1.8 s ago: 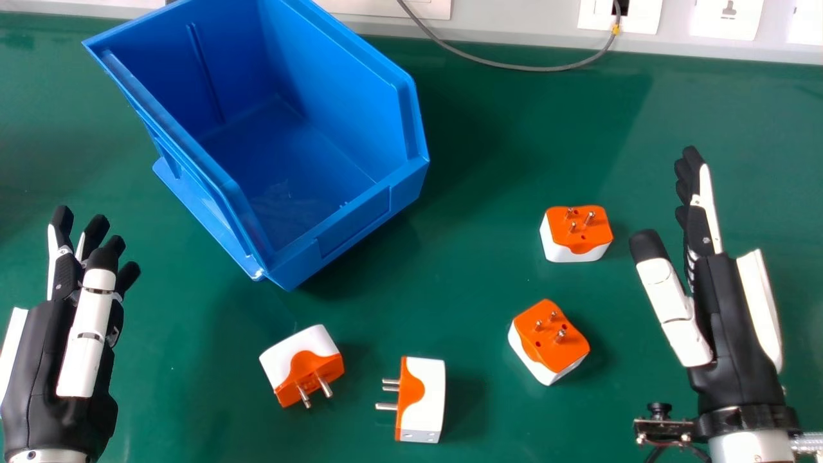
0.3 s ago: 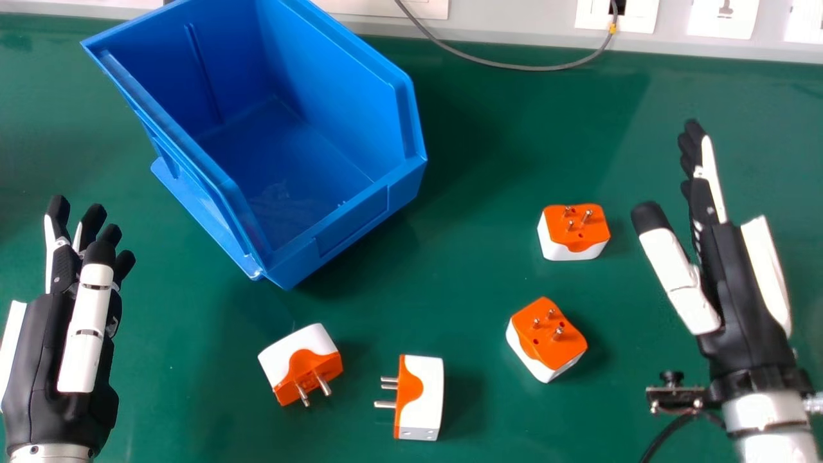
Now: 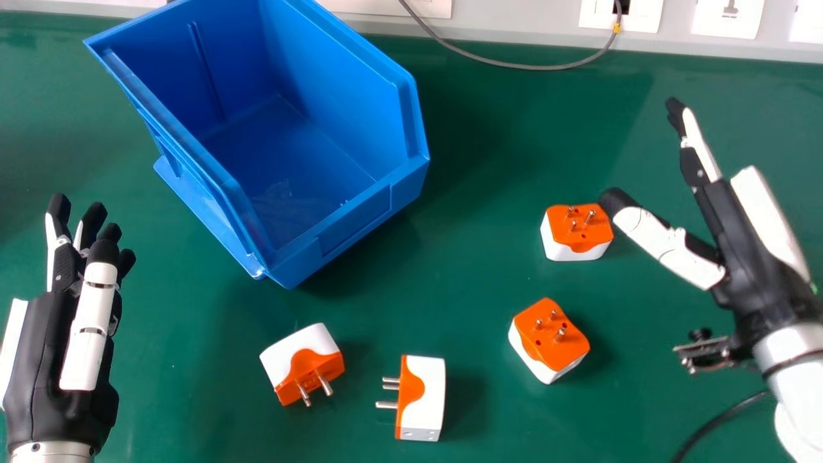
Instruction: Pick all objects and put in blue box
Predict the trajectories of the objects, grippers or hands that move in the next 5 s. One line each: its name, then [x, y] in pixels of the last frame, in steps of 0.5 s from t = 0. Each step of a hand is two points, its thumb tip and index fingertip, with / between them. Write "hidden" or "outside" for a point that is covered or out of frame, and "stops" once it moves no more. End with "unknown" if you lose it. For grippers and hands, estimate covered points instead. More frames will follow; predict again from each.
right robot hand: [608, 197]/[673, 104] [590, 222]/[641, 111] [594, 252]/[622, 122] [591, 263]/[597, 133] [586, 270]/[581, 149] [586, 280]/[573, 169] [586, 289]/[564, 189] [586, 286]/[562, 192] [588, 281]/[561, 194] [593, 277]/[567, 198] [601, 273]/[577, 203]

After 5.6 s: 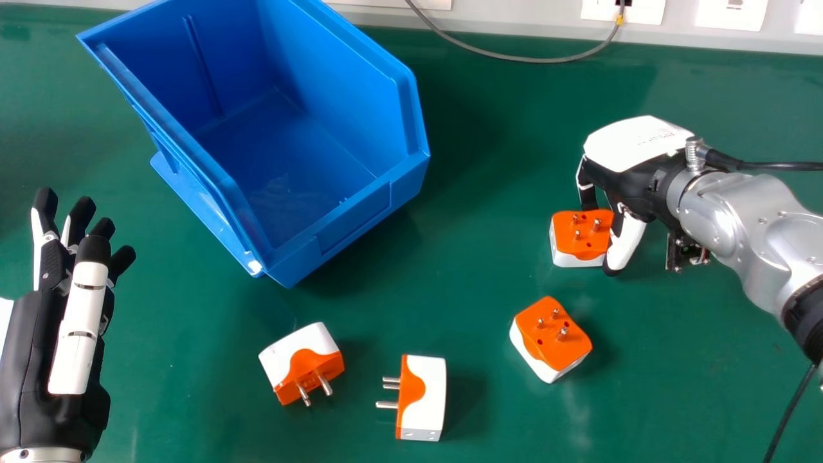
right robot hand: [611, 268]/[589, 210] [614, 269]/[590, 210] [619, 267]/[594, 209] [623, 264]/[602, 207] [626, 261]/[606, 205] [620, 251]/[603, 197] [614, 247]/[602, 197] [612, 249]/[597, 197] [610, 250]/[593, 198] [603, 258]/[585, 191] [595, 268]/[576, 182]

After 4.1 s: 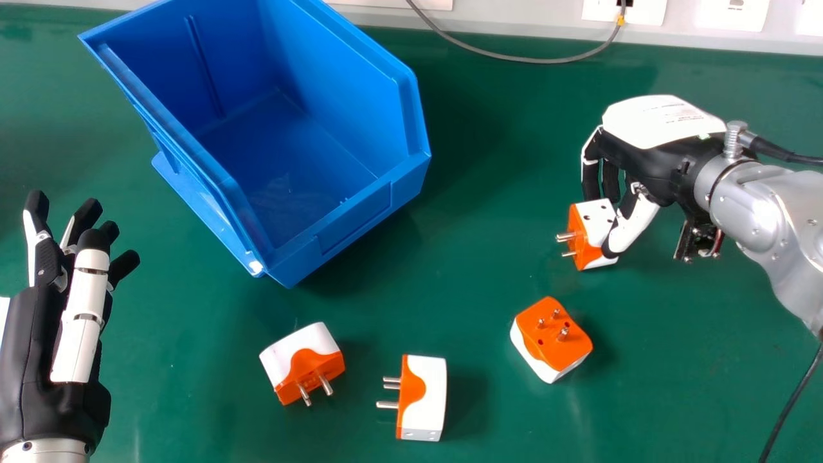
left robot hand: [94, 234]/[111, 228] [101, 234]/[114, 226] [108, 234]/[116, 225] [108, 233]/[114, 225] [102, 231]/[112, 223] [101, 227]/[111, 219] stops
right robot hand: [610, 251]/[592, 198] [601, 260]/[583, 189] [593, 269]/[574, 181] [585, 279]/[566, 186] [595, 289]/[562, 207] [601, 284]/[568, 211] [606, 277]/[576, 211] [607, 278]/[581, 209] [607, 273]/[589, 205] [604, 270]/[591, 203] [595, 268]/[583, 198]

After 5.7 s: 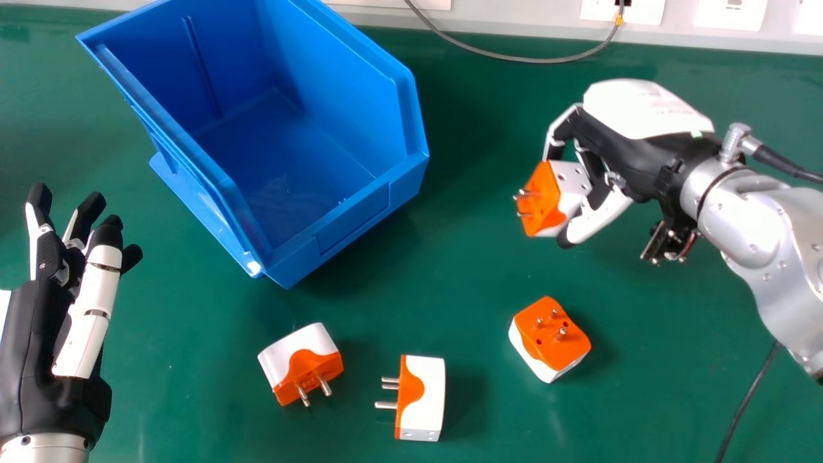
orange and white plug adapter: [554, 198] [477, 199] [399, 210] [345, 175] [305, 129] [289, 123] [306, 140] [308, 125] [302, 142] [309, 188] [305, 188]
left robot hand: [109, 230]/[114, 221] [105, 230]/[113, 223] [102, 228]/[116, 223] [104, 225]/[118, 219] [114, 225]/[120, 224] [123, 228]/[113, 238] [131, 234]/[130, 225] [133, 231]/[132, 222] [135, 229]/[131, 220] stops
right robot hand: [566, 239]/[553, 162] [492, 243]/[467, 158] [419, 254]/[383, 168] [367, 220]/[330, 133] [330, 172]/[293, 85] [316, 165]/[281, 83] [336, 176]/[296, 100] [338, 161]/[301, 84] [324, 160]/[295, 66] [274, 153]/[278, 11] [296, 139]/[317, 6]

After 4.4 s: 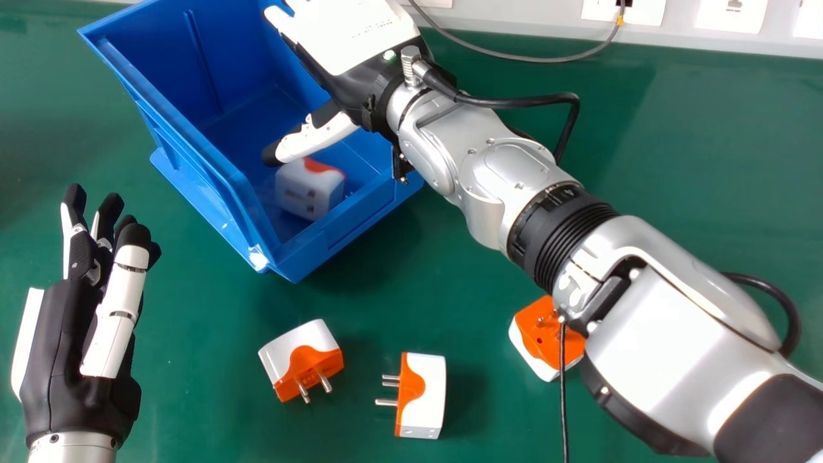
right robot hand: [270, 156]/[270, 12] [291, 142]/[309, 7] [313, 128]/[348, 2] [367, 148]/[412, 4] [443, 191]/[492, 10] [491, 249]/[545, 76] [515, 354]/[551, 193] [531, 394]/[545, 239] [540, 404]/[526, 257] [541, 396]/[489, 262] [561, 408]/[484, 291]

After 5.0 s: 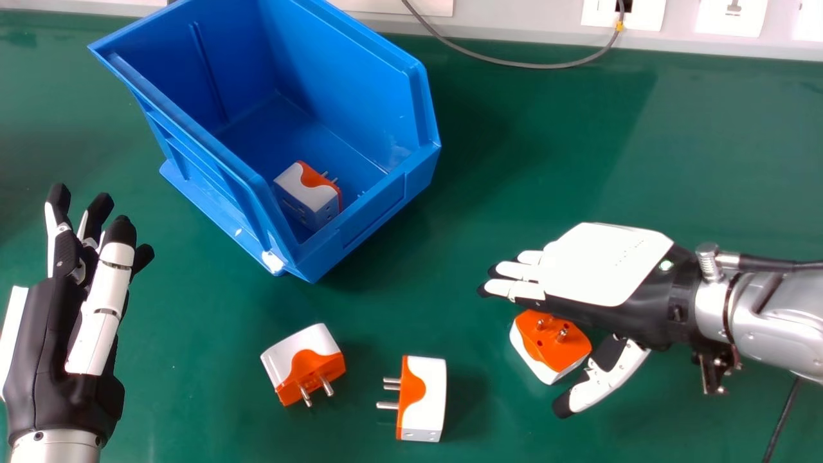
orange and white plug adapter: [550, 340] [551, 340] [552, 341] [547, 335] [542, 330] [543, 327] [558, 332] [564, 336] [565, 328] [557, 301] [494, 243]
right robot hand: [561, 408]/[484, 291] [568, 397]/[491, 289] [575, 387]/[499, 288] [570, 377]/[500, 289] [566, 366]/[502, 290] [571, 358]/[509, 295] [601, 359]/[529, 307] [607, 366]/[535, 309] [606, 367]/[537, 296] [595, 349]/[530, 264] [532, 294]/[464, 205]

